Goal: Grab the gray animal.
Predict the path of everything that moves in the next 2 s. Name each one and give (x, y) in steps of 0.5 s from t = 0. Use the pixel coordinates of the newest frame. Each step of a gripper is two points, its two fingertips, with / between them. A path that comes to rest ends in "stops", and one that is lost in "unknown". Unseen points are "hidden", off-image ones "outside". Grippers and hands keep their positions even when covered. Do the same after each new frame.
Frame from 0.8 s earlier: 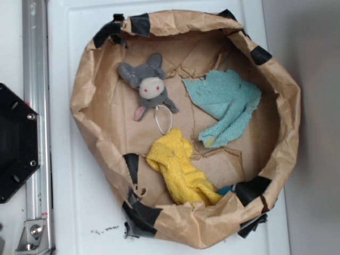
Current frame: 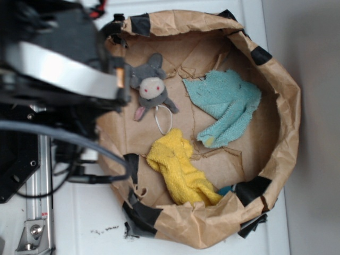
gray plush donkey: (148, 86) hidden hidden hidden (173, 89)
robot's right gripper: (89, 74)/(86, 144) (160, 70)/(147, 122) (165, 82)/(142, 121) (160, 85)/(141, 118) (176, 84)/(170, 134)

